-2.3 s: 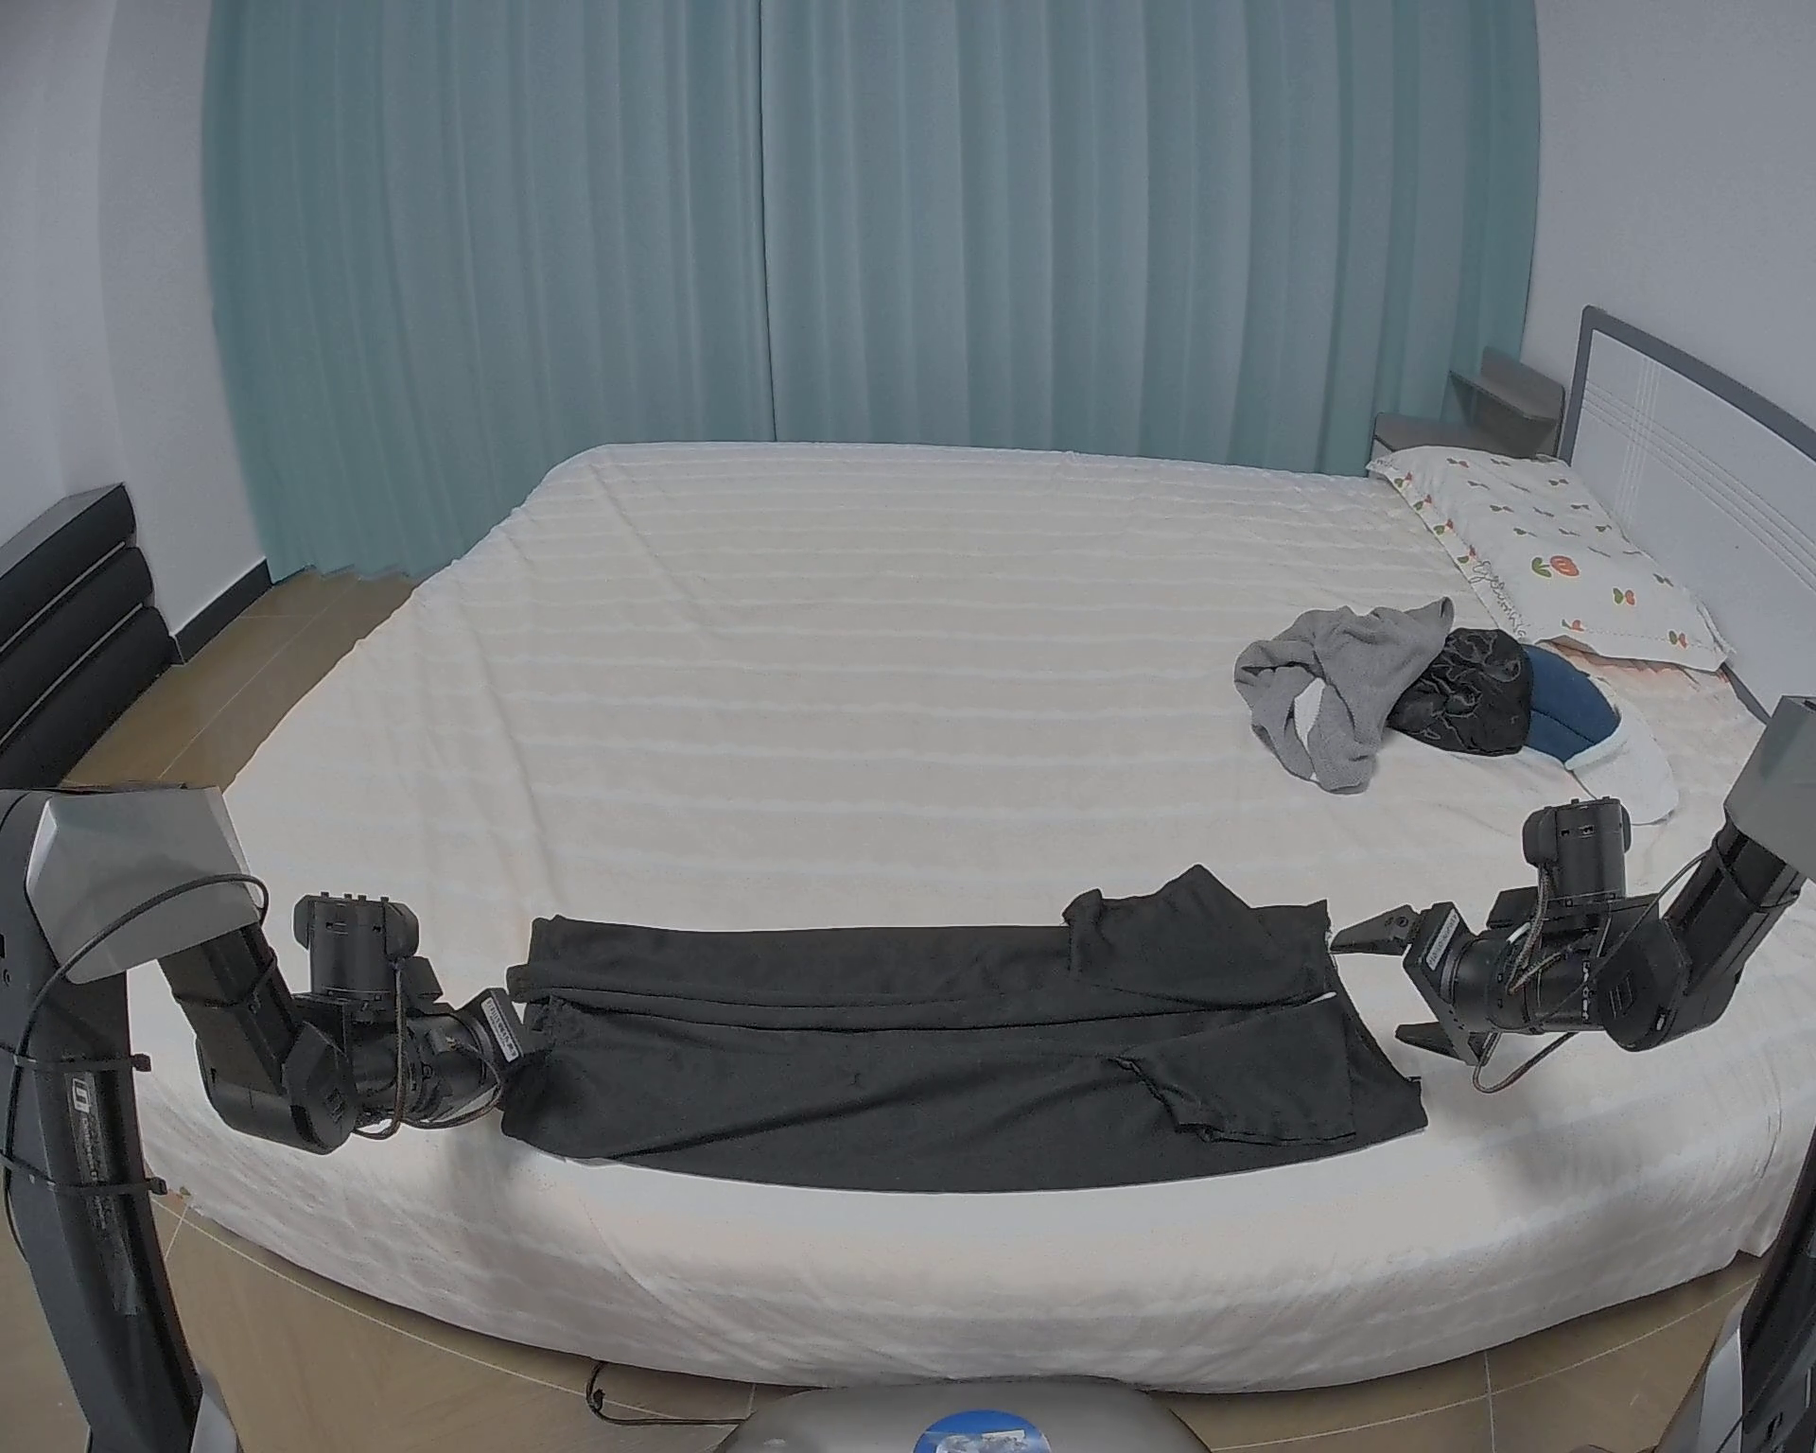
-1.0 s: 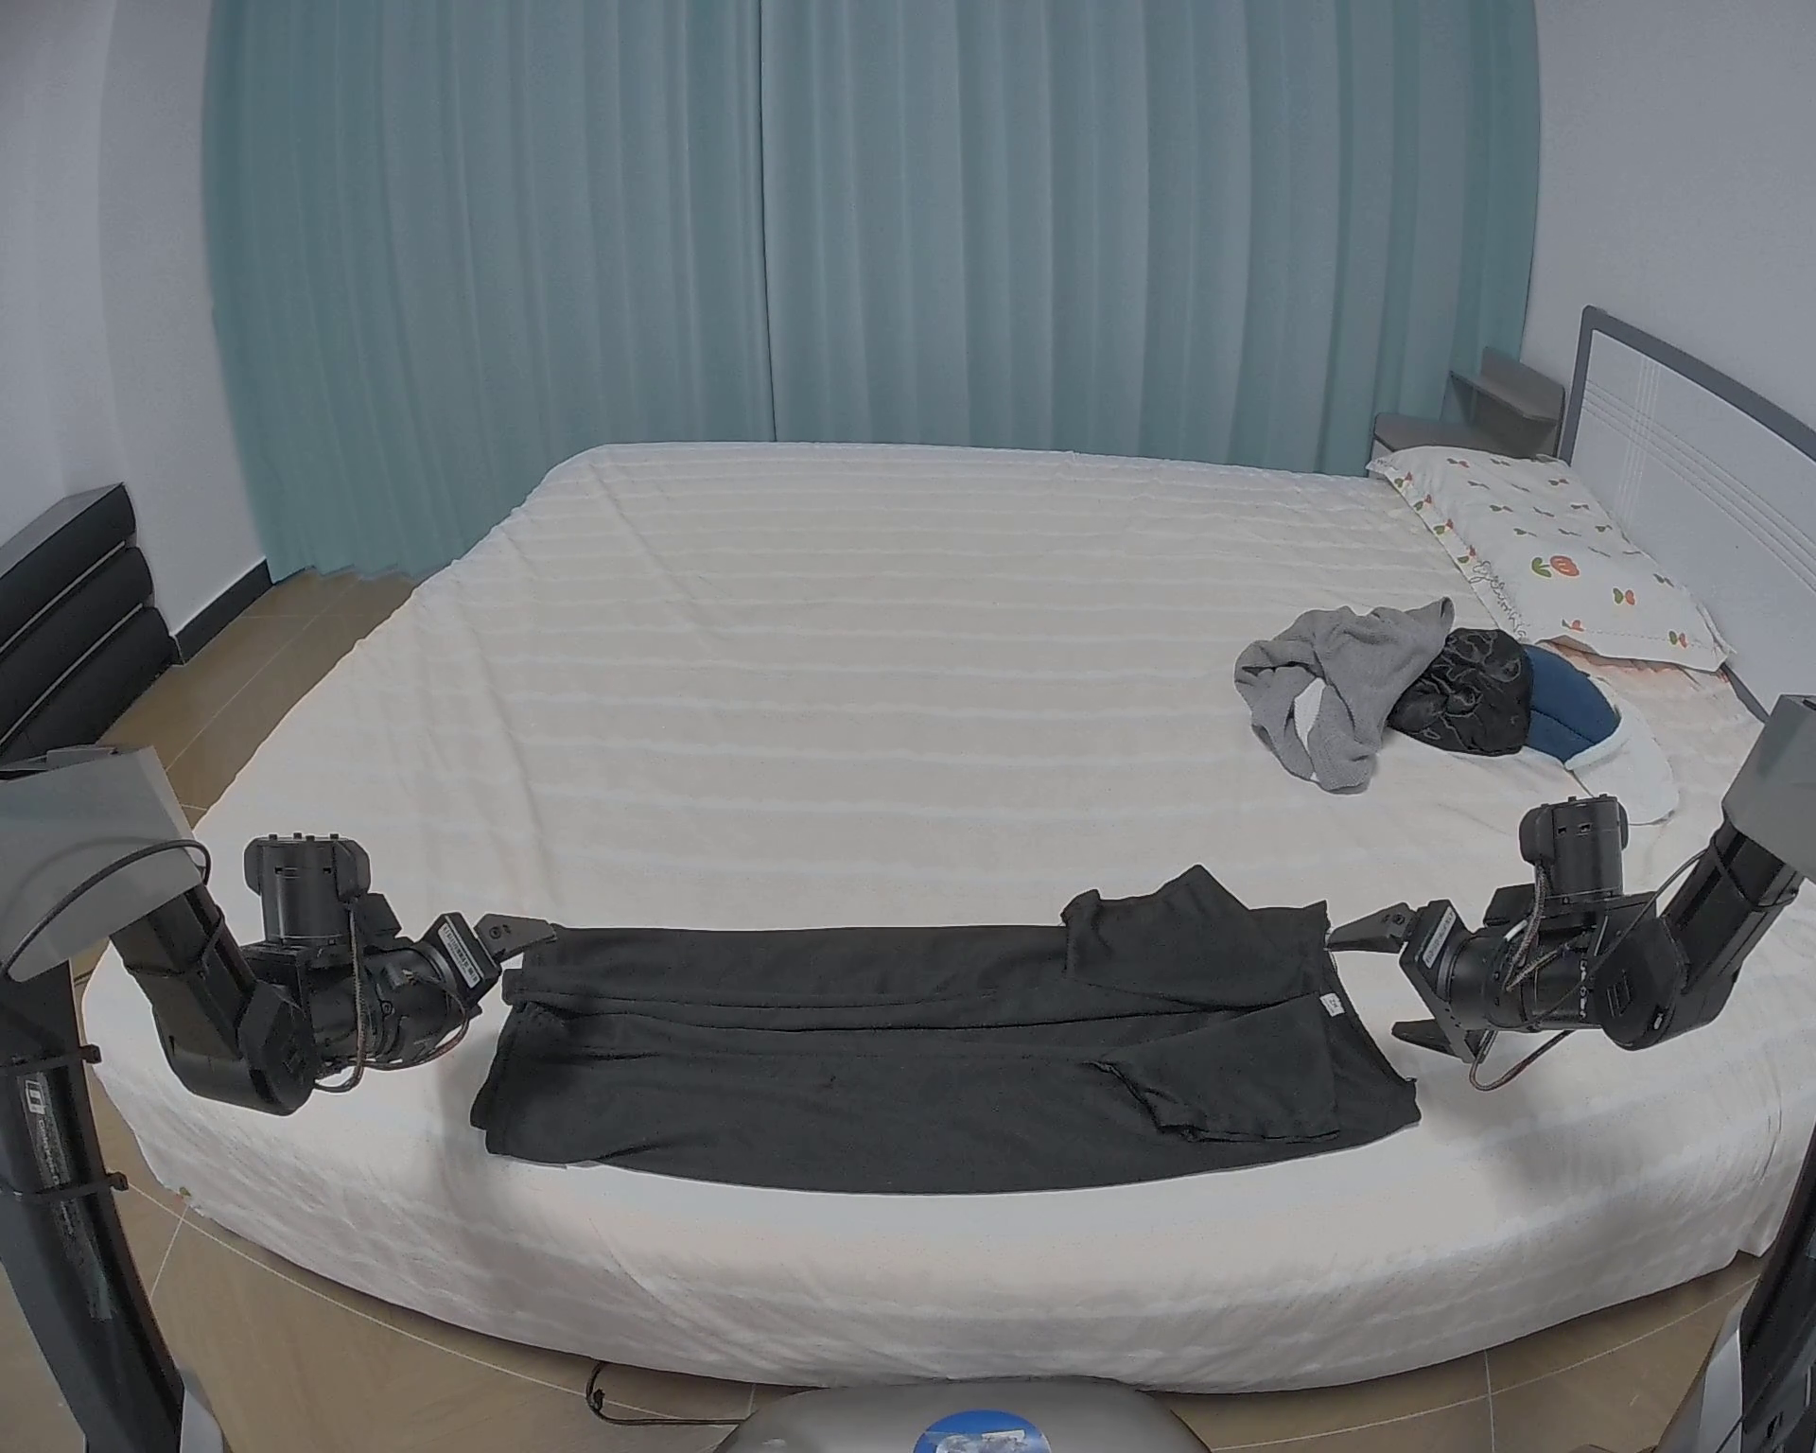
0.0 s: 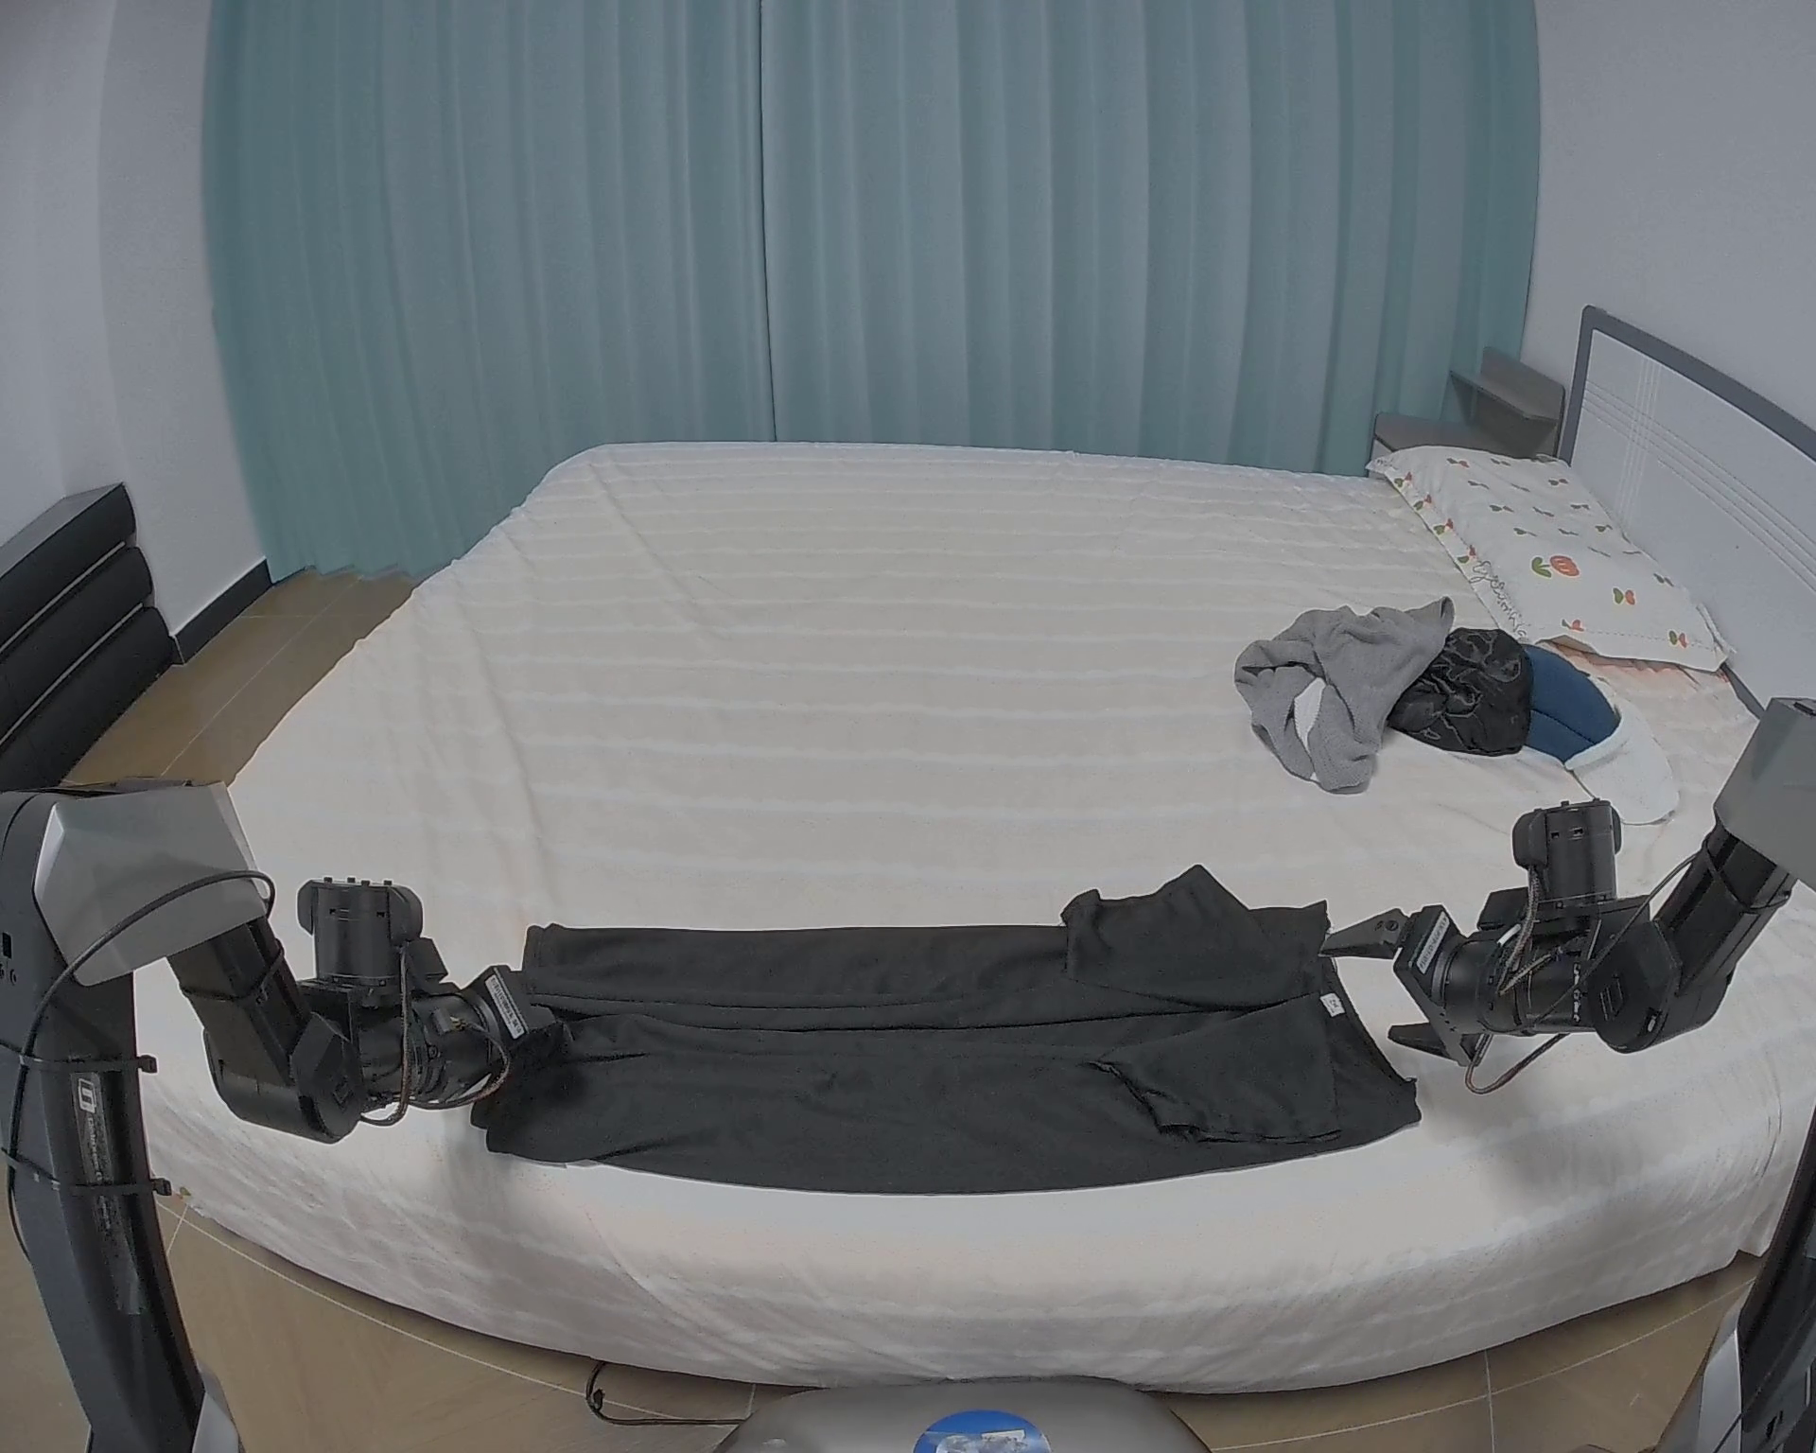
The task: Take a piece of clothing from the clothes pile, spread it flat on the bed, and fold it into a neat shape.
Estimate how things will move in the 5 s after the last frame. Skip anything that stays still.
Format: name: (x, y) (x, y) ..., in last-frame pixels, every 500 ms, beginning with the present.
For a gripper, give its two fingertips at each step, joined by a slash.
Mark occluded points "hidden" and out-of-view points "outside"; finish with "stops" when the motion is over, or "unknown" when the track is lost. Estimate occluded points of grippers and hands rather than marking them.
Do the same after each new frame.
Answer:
robot's left gripper: (544, 1022)/(549, 1018) (513, 993)/(517, 989) (507, 981)/(511, 976) (506, 981)/(510, 977) (507, 982)/(511, 978) (502, 980)/(506, 976) (494, 984)/(498, 979) (500, 997)/(504, 993) (482, 1032)/(536, 974) (459, 989)/(517, 902) (493, 912)/(551, 827)
robot's right gripper: (1331, 936)/(1394, 1019) (1317, 930)/(1381, 1010) (1300, 931)/(1371, 995) (1257, 940)/(1331, 992) (1264, 962)/(1334, 1003) (1318, 974)/(1322, 976) (1340, 942)/(1344, 945) (1327, 947)/(1331, 950) (1296, 936)/(1351, 975) (1300, 894)/(1362, 957) (1301, 891)/(1363, 955)

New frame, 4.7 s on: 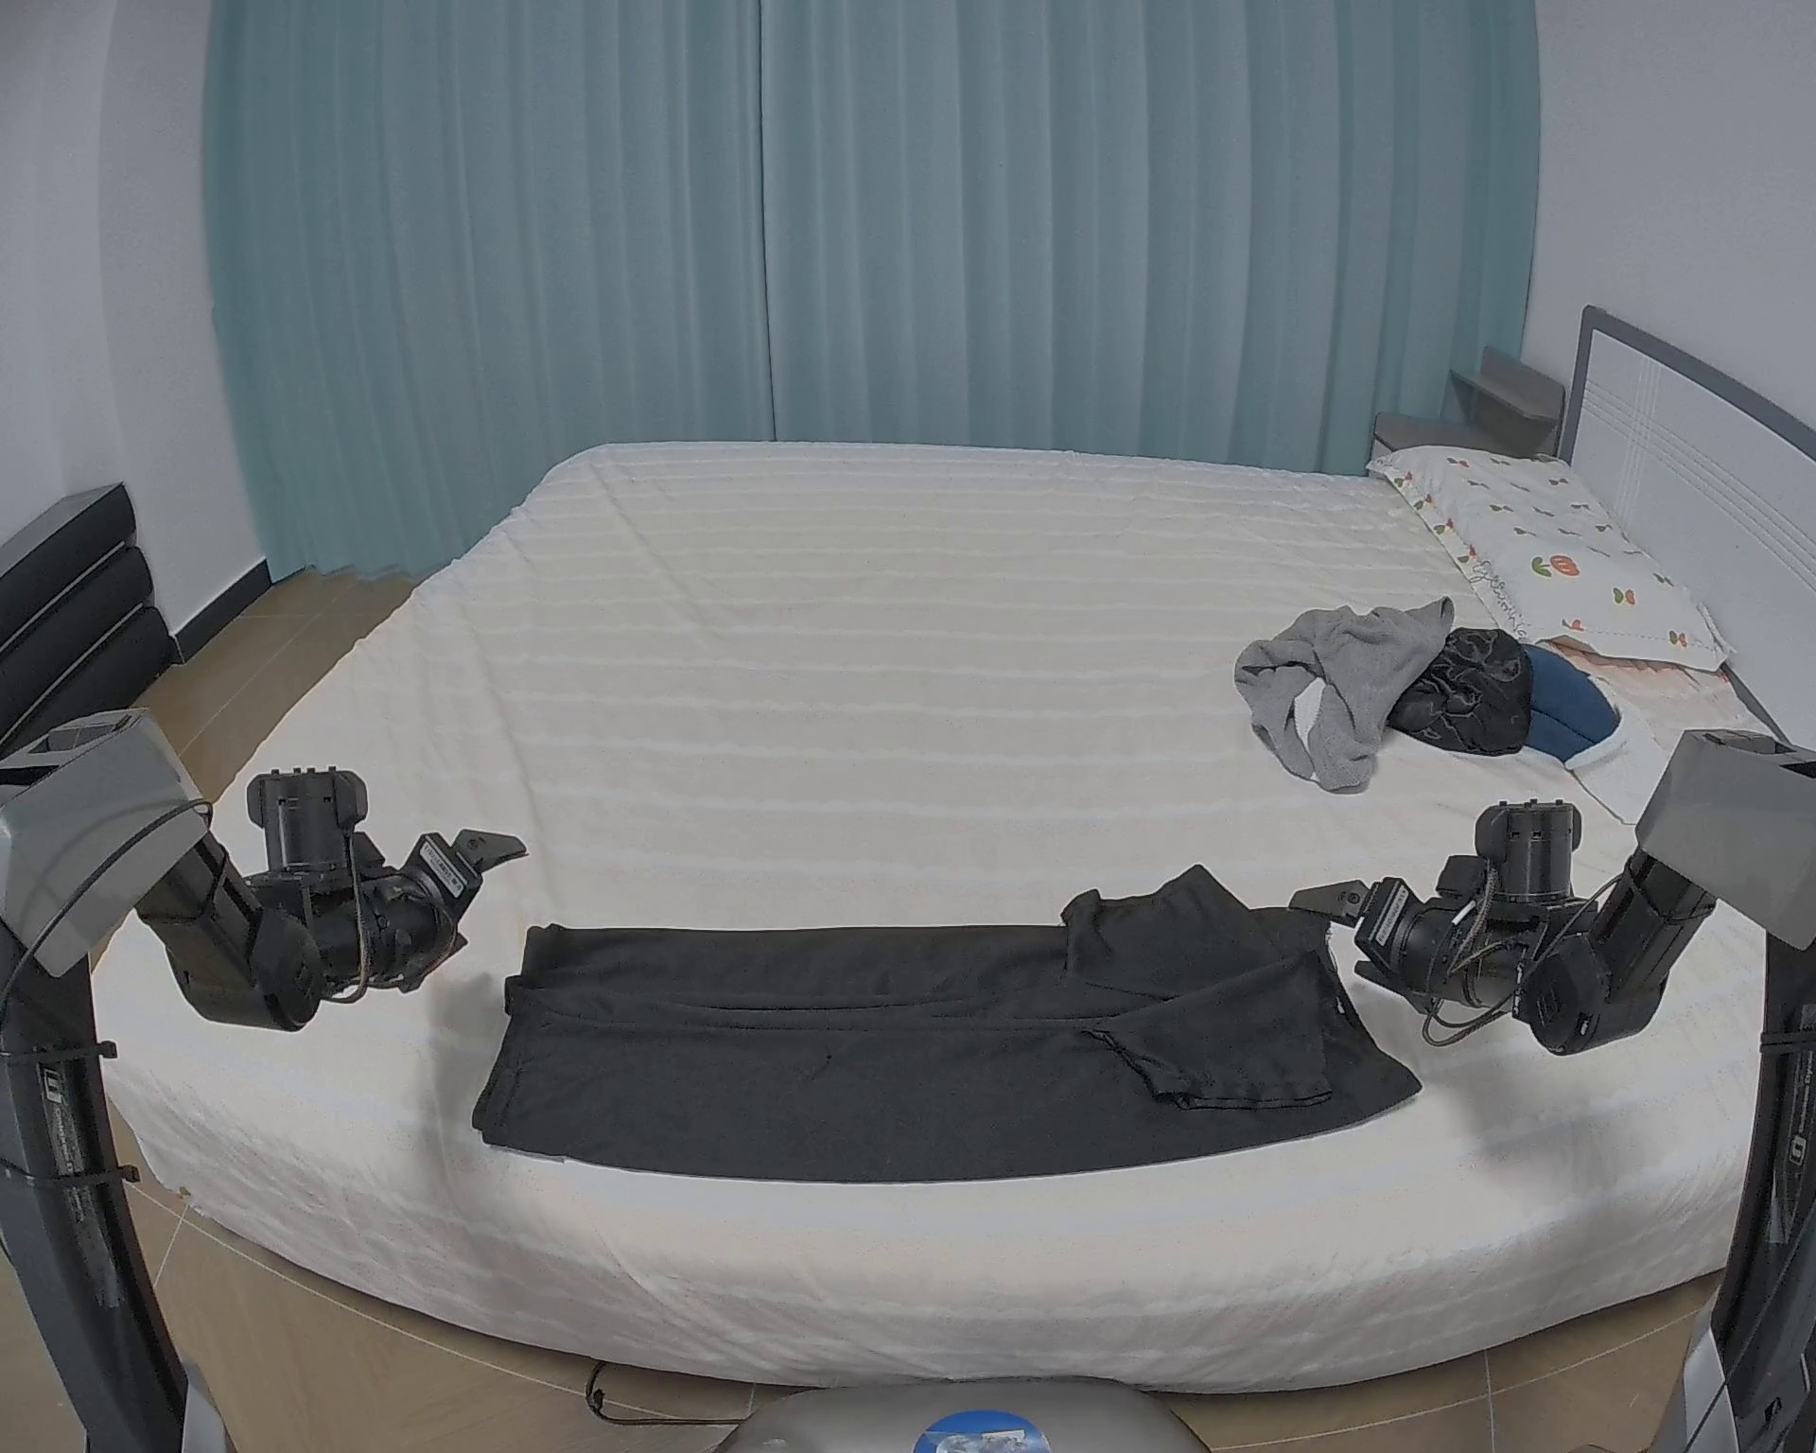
black shirt: (956, 1039) (956, 1039) (956, 1039) (956, 1039) (956, 1039) (956, 1039) (956, 1039) (956, 1029) (954, 1014) (952, 999) (950, 993)
robot's left gripper: (462, 937)/(519, 850) (516, 925)/(575, 845) (522, 942)/(587, 870) (539, 919)/(542, 915) (530, 922)/(534, 918) (530, 922)/(534, 918) (529, 923)/(533, 919) (499, 956)/(562, 885) (459, 964)/(517, 877) (449, 1006)/(500, 908) (456, 1032)/(507, 934)
robot's right gripper: (1301, 890)/(1363, 955) (1300, 893)/(1362, 957) (1294, 890)/(1357, 955) (1291, 877)/(1352, 944) (1284, 870)/(1344, 936) (1314, 892)/(1322, 902) (1328, 890)/(1331, 894) (1309, 858)/(1357, 921) (1323, 827)/(1378, 915) (1250, 921)/(1306, 1021) (1198, 931)/(1253, 1031)

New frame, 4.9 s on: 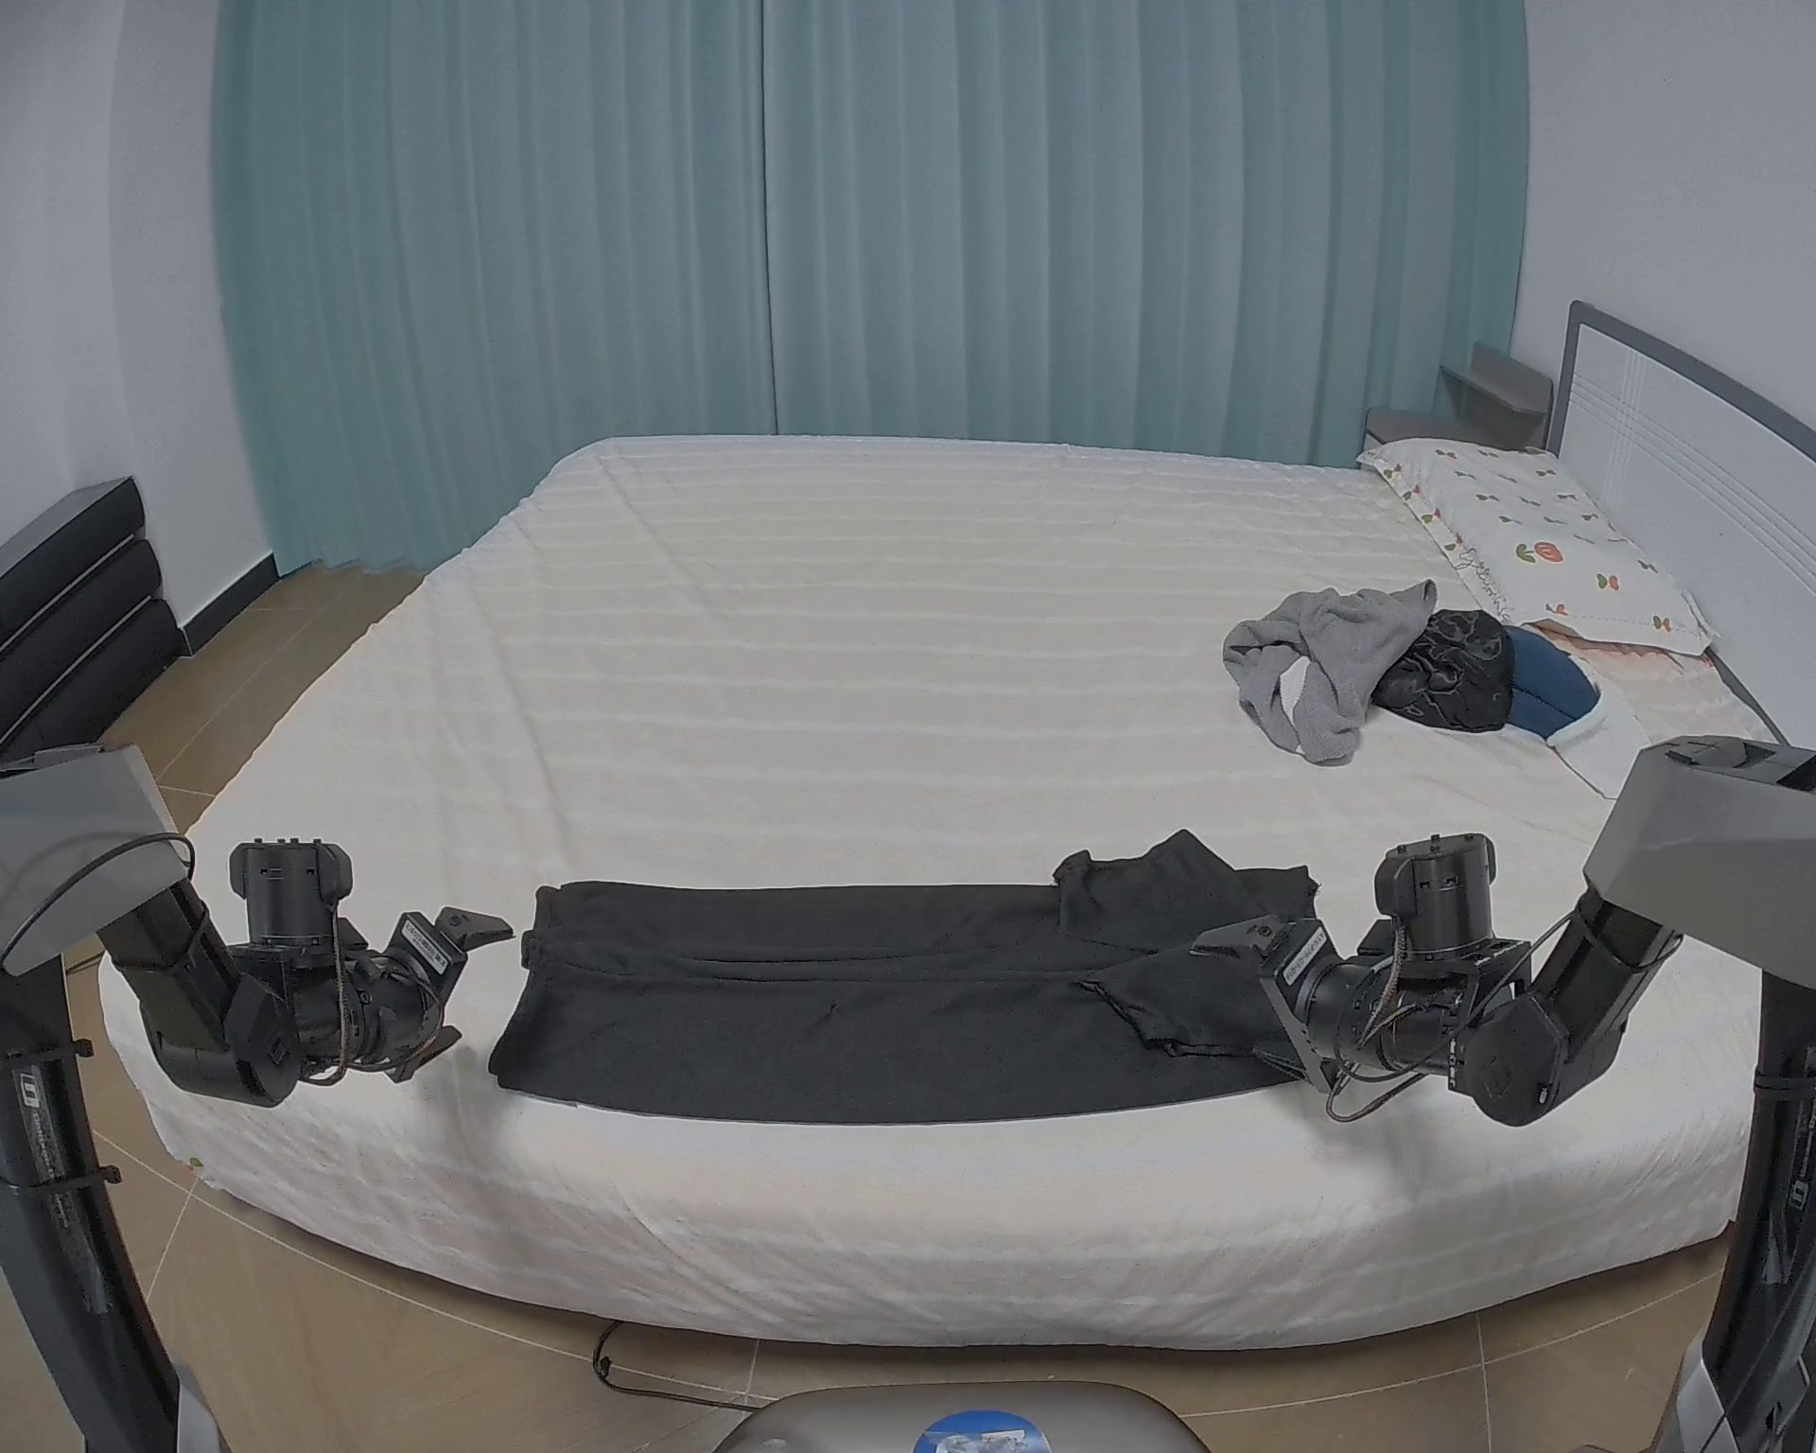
black shirt: (950, 993) (950, 993) (950, 993) (950, 993) (950, 993) (950, 993) (950, 993) (950, 995) (955, 1048) (958, 1073) (959, 1077)
robot's right gripper: (1204, 933)/(1260, 1032) (1187, 949)/(1246, 1046) (1190, 956)/(1252, 1049) (1200, 982)/(1236, 1029) (1231, 999)/(1234, 1004) (1239, 1020)/(1242, 1025) (1225, 962)/(1294, 1051) (1251, 906)/(1313, 1000) (1247, 889)/(1317, 974) (1217, 851)/(1297, 913) (1227, 925)/(1270, 944)

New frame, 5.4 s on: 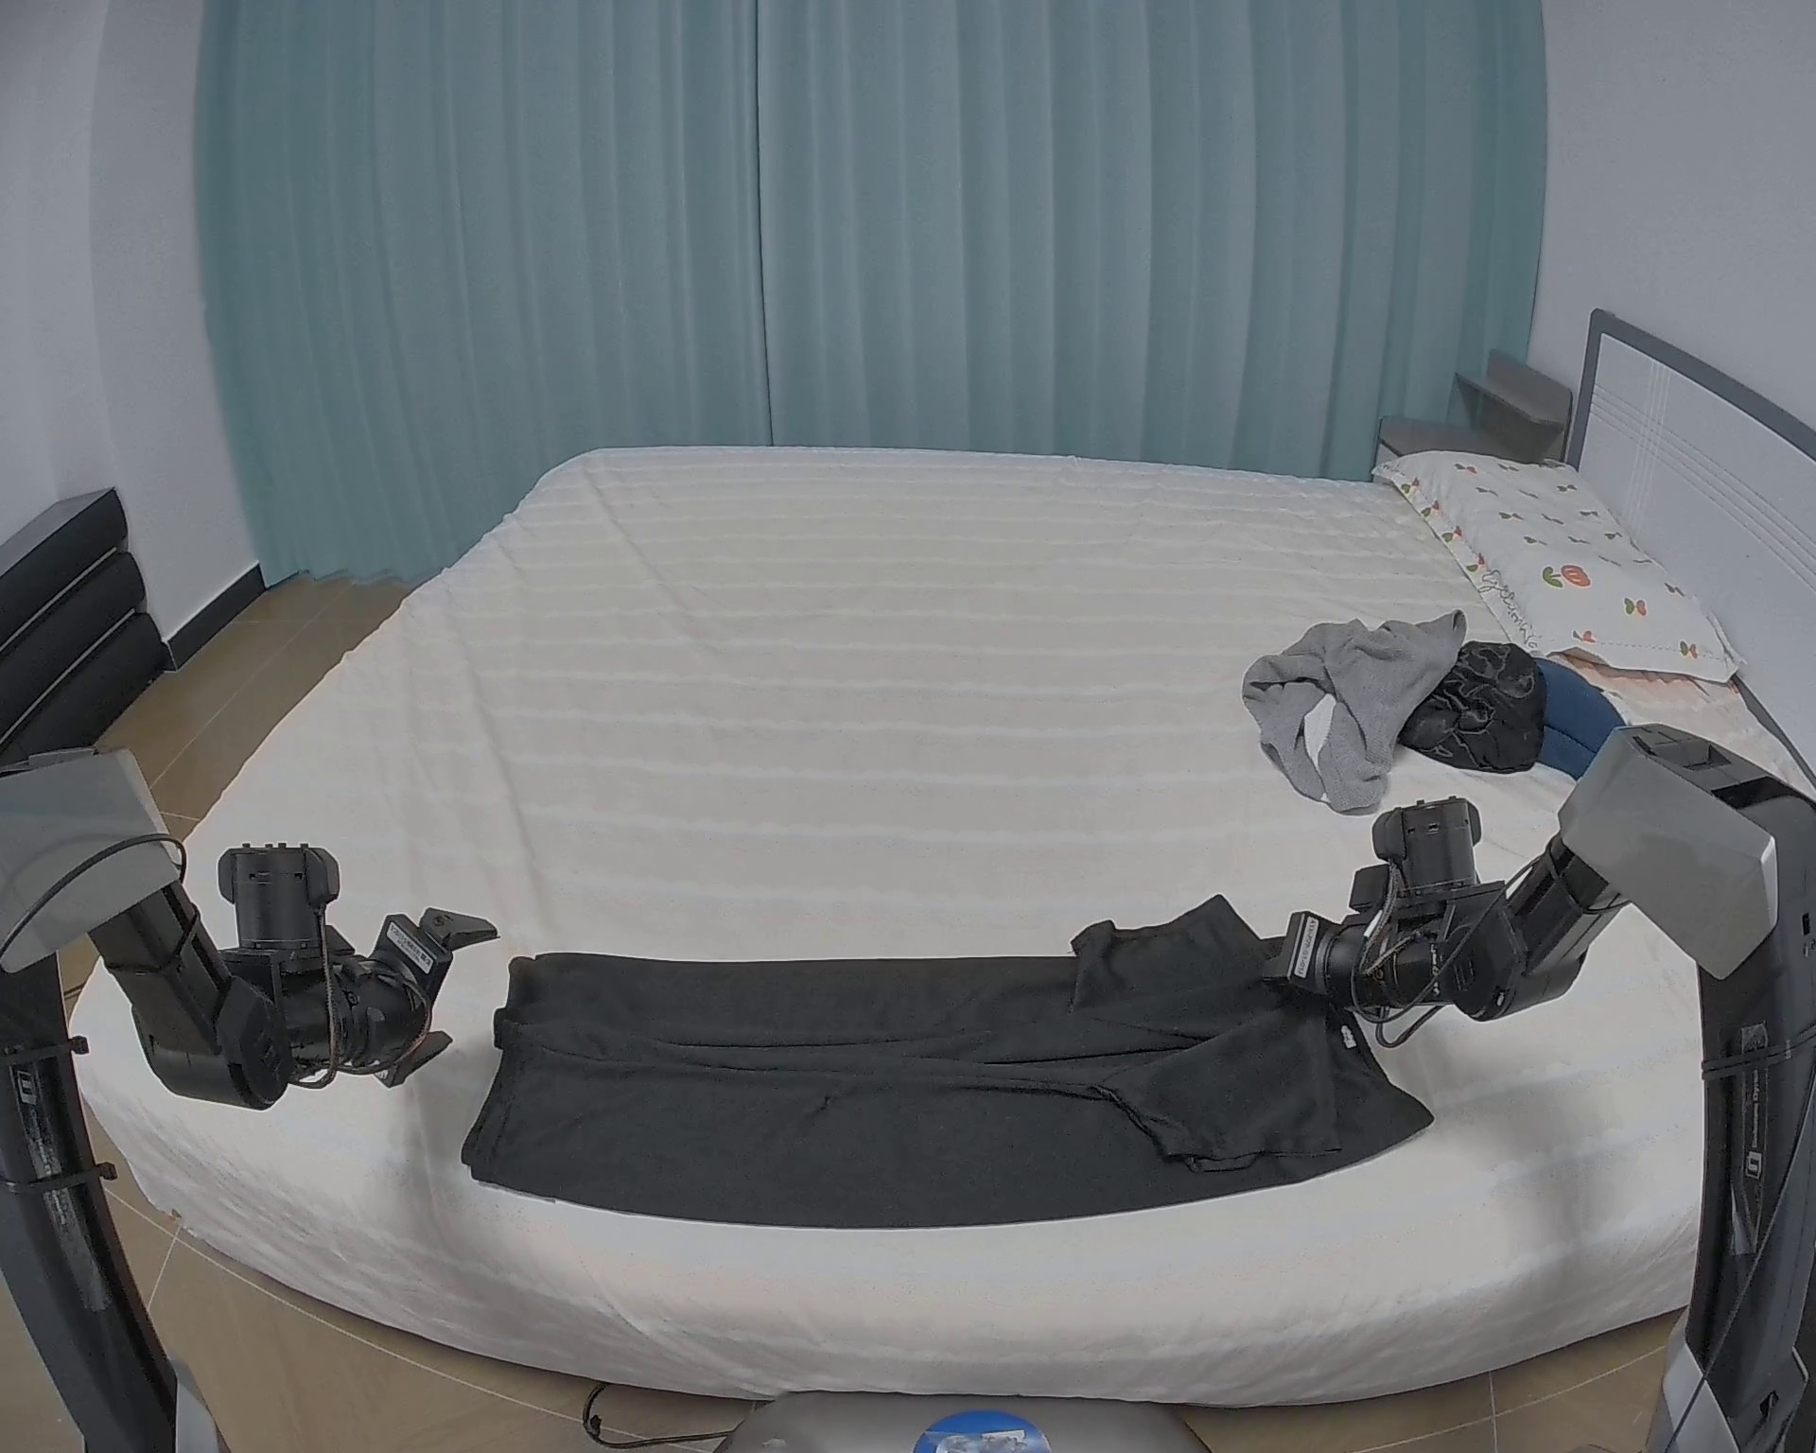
black shirt: (959, 1078) (959, 1078) (959, 1078) (959, 1078) (959, 1078) (959, 1078) (959, 1078) (956, 1057) (952, 1033) (942, 1022) (891, 1022)
robot's left gripper: (447, 1036)/(491, 934) (447, 1036)/(491, 934) (461, 1037)/(512, 940) (463, 1045)/(533, 968) (491, 1044)/(585, 1006) (532, 1043)/(563, 1031) (541, 1043)/(549, 1039) (542, 1037)/(550, 1033) (545, 1005)/(553, 1001) (566, 972)/(574, 967) (607, 949)/(616, 944)
robot's right gripper: (1270, 959)/(1274, 961) (1290, 959)/(1303, 965) (1279, 921)/(1356, 983) (1323, 937)/(1393, 1009) (1343, 945)/(1401, 1025) stops

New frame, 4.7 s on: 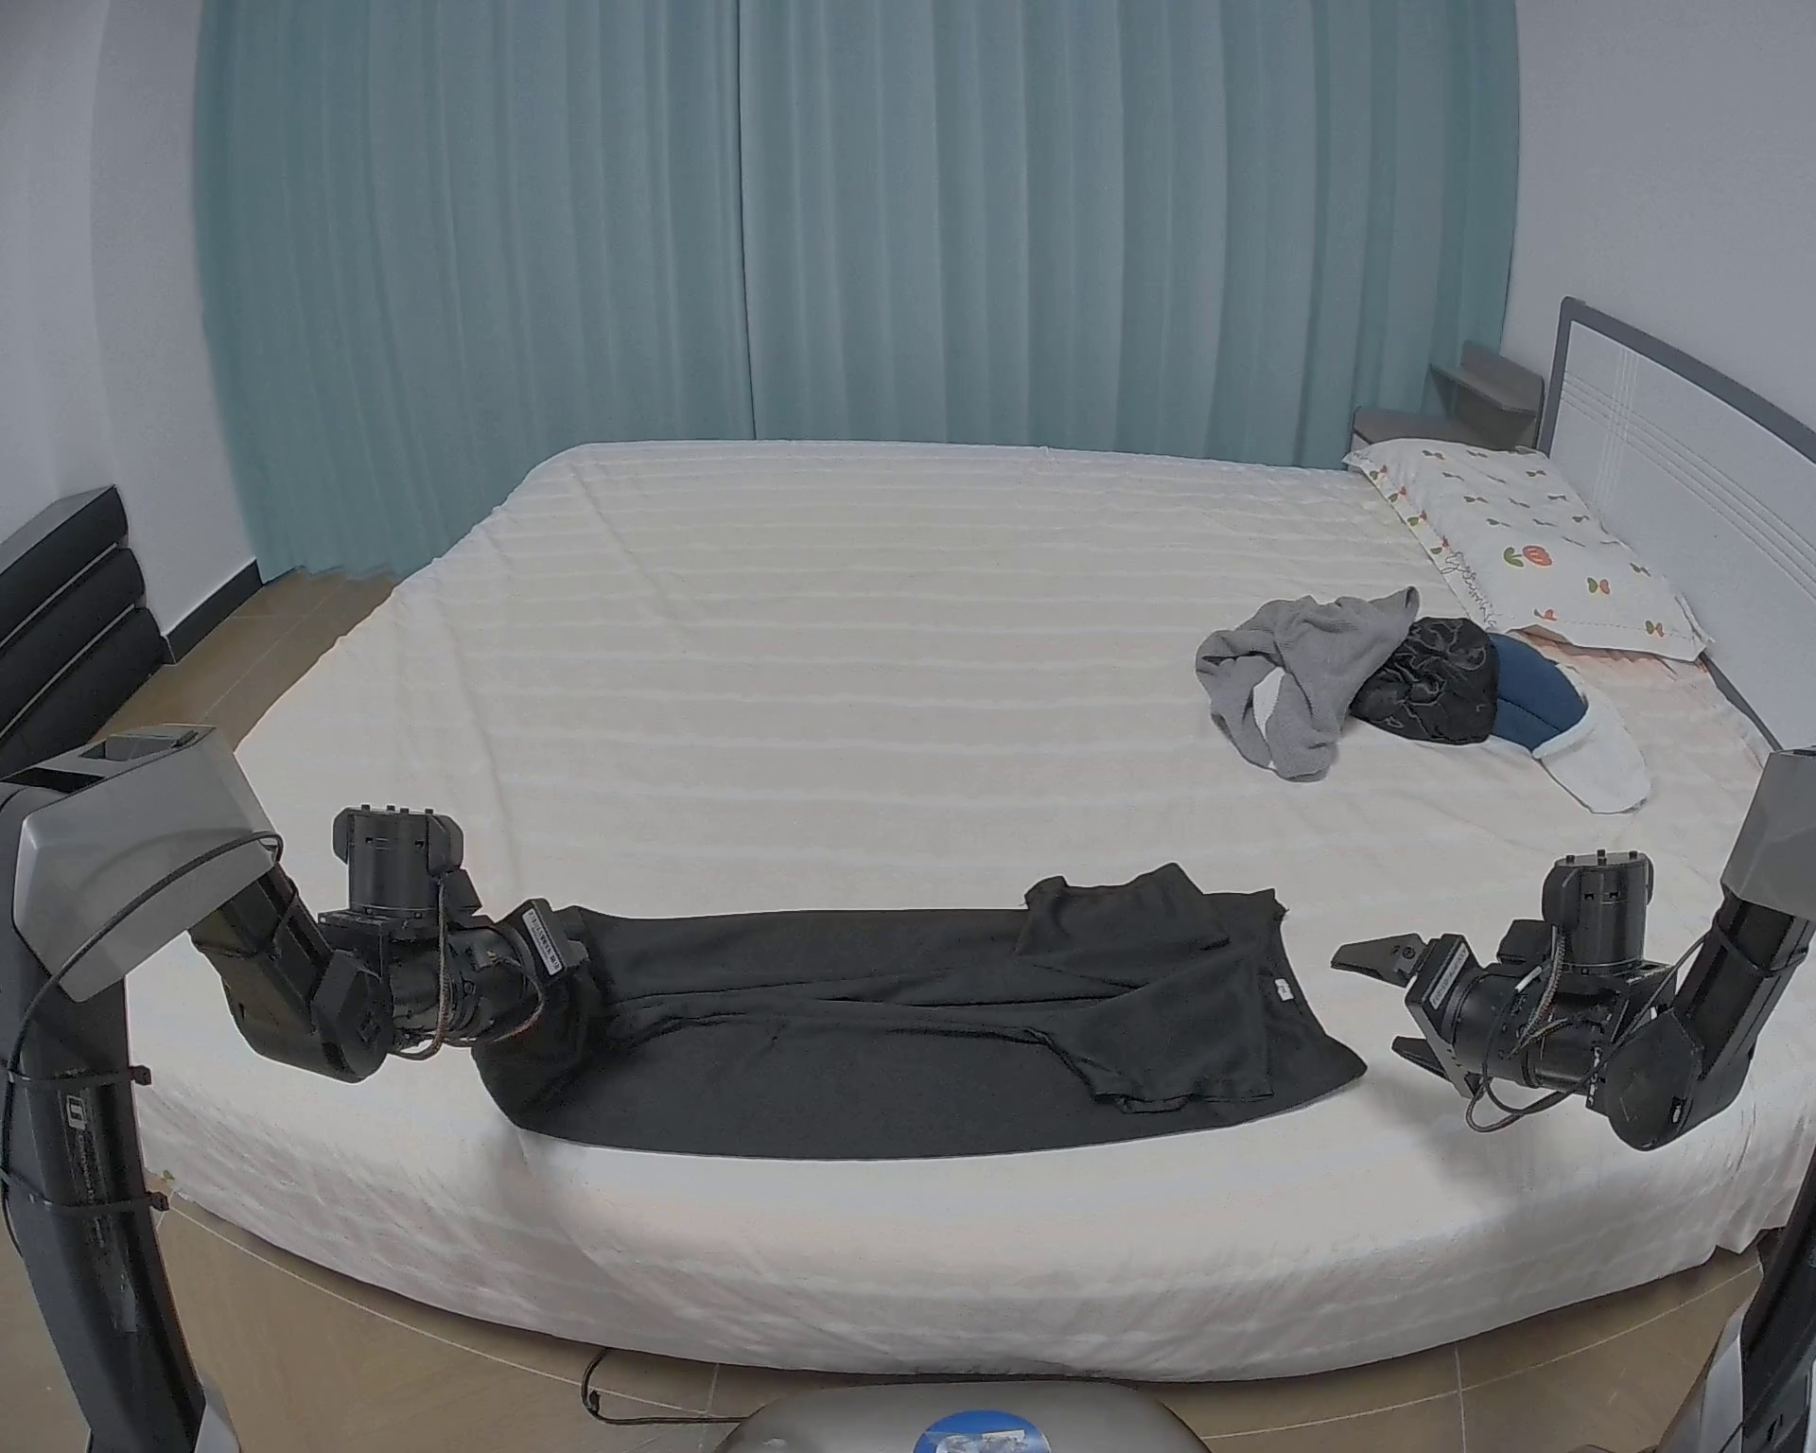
black shirt: (917, 1022) (874, 1022) (803, 1022) (771, 1032) (752, 1039) (752, 1039) (779, 1039) (888, 1040) (1020, 1043) (1108, 1049) (1124, 1052)
robot's left gripper: (577, 960)/(584, 955) (642, 927)/(651, 922) (761, 898)/(772, 894) (848, 913)/(859, 909) (826, 956)/(947, 908) (753, 978)/(871, 906) (643, 1001)/(716, 888) (572, 1000)/(625, 883) (573, 1008)/(627, 894) stops
robot's right gripper: (1347, 944)/(1403, 1029) (1342, 947)/(1399, 1031) (1326, 959)/(1385, 1042) (1320, 964)/(1379, 1045) (1314, 970)/(1375, 1051) (1314, 974)/(1375, 1054) (1311, 981)/(1373, 1061) (1275, 980)/(1350, 1055) (1155, 932)/(1254, 995) (1186, 992)/(1301, 1023) (1257, 1032)/(1373, 1047)

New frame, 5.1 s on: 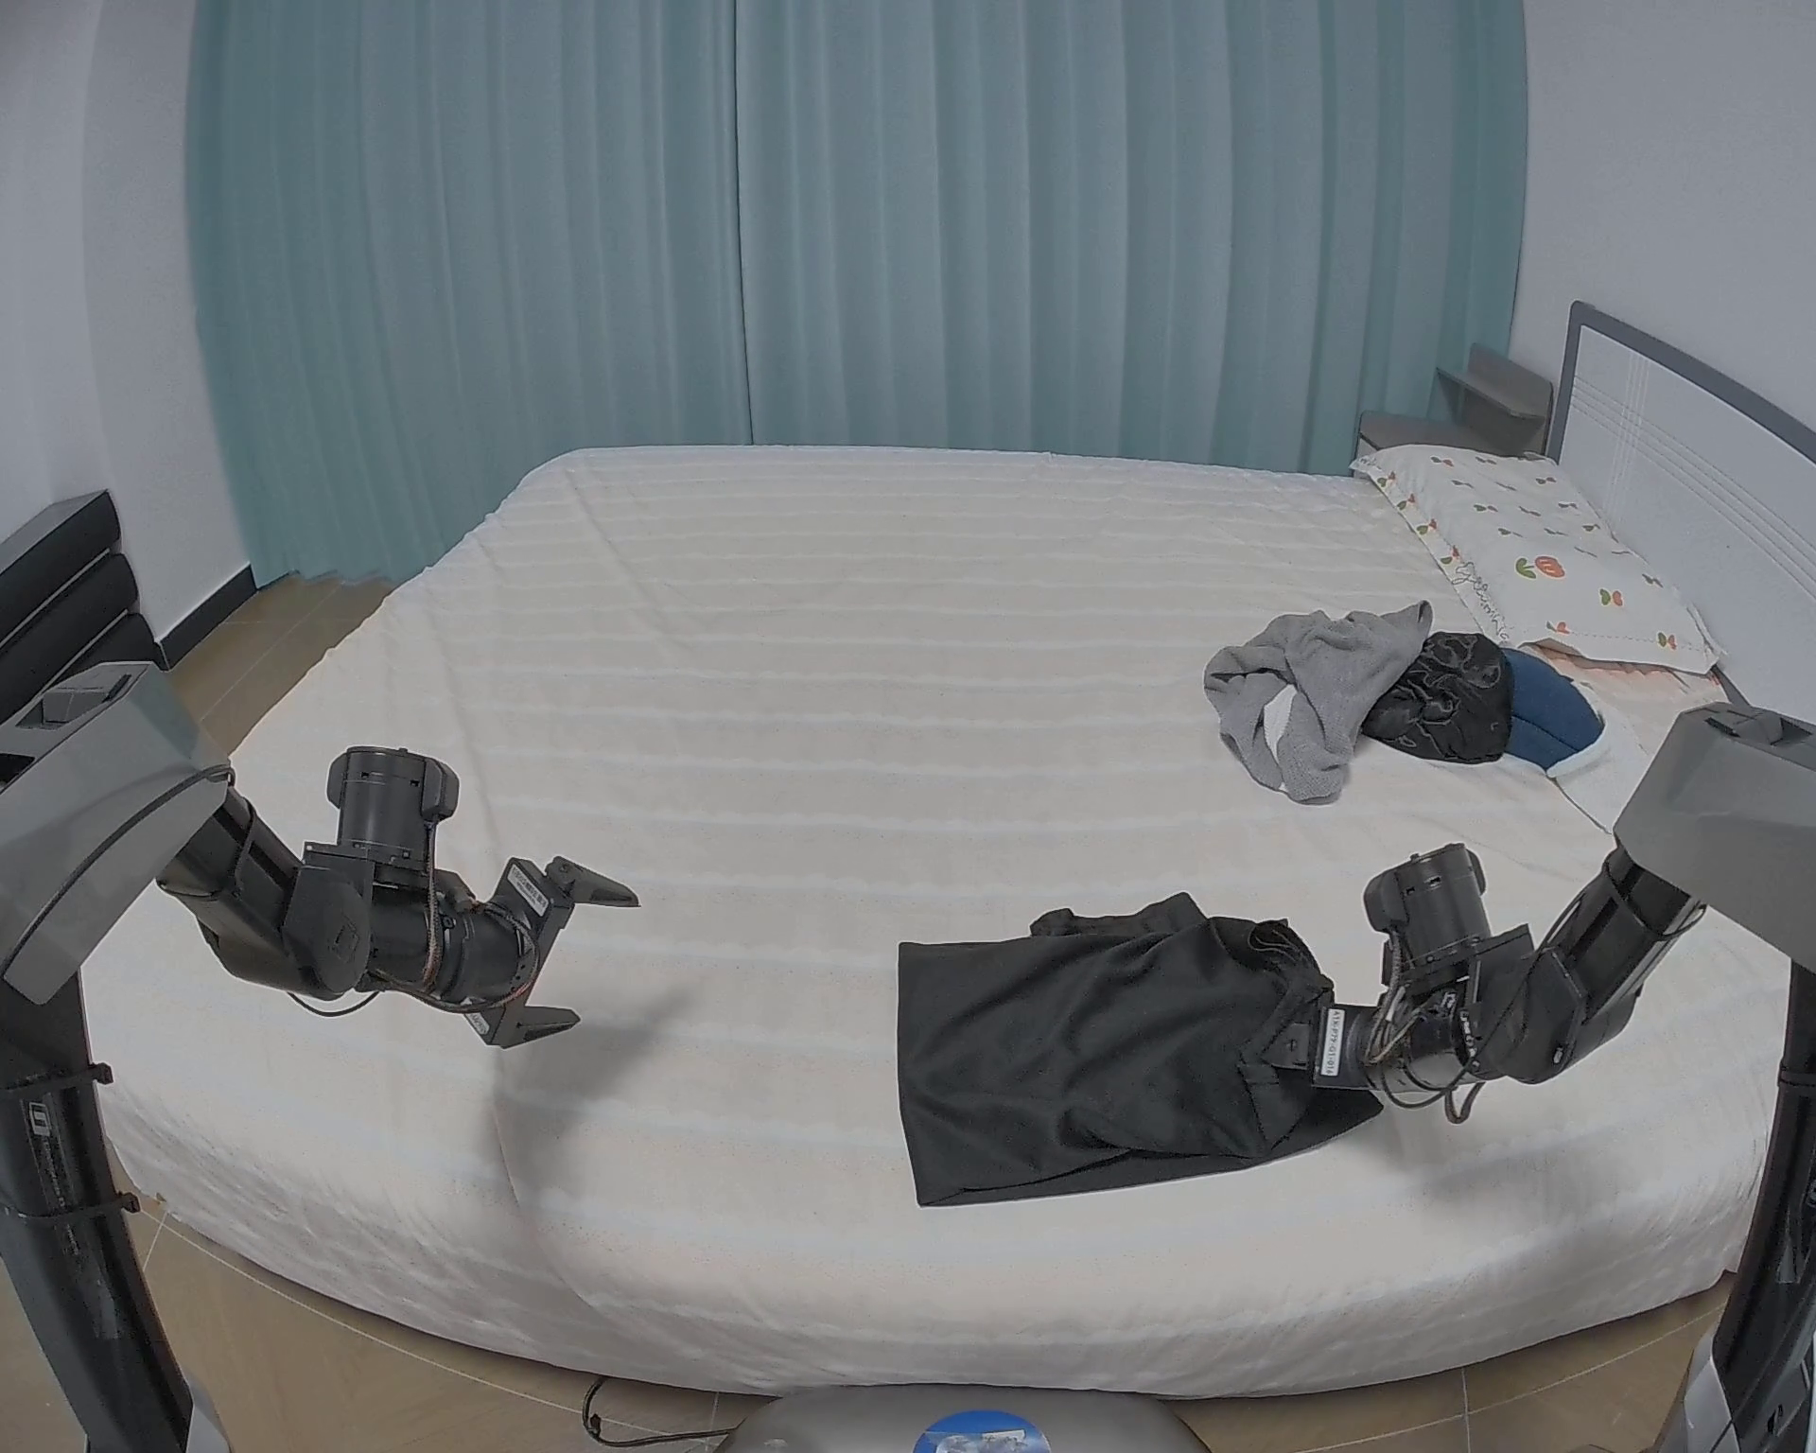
black shirt: (1124, 1053) (1124, 1053) (1124, 1053) (1125, 1058) (1128, 1071) (1130, 1085) (1133, 1094) (1134, 1098) (1134, 1096) (1128, 1069) (1099, 1066)
robot's right gripper: (1280, 1041)/(1395, 1051) (1348, 1023)/(1452, 1036) (1251, 1022)/(1362, 1035) (1331, 1055)/(1438, 1059) (1355, 1010)/(1455, 1025) (1186, 927)/(1281, 983) (1158, 905)/(1251, 960) (1246, 875)/(1326, 939) stops

